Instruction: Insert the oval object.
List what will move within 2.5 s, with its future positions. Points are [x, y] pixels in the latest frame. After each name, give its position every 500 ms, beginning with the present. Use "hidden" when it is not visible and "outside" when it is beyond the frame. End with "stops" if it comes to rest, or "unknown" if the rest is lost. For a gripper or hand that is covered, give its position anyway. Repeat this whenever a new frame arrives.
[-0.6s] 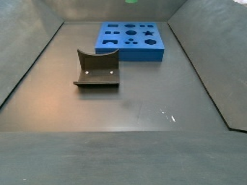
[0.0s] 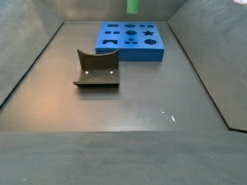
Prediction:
green oval peg: [133, 6] [132, 11] [131, 13] stops

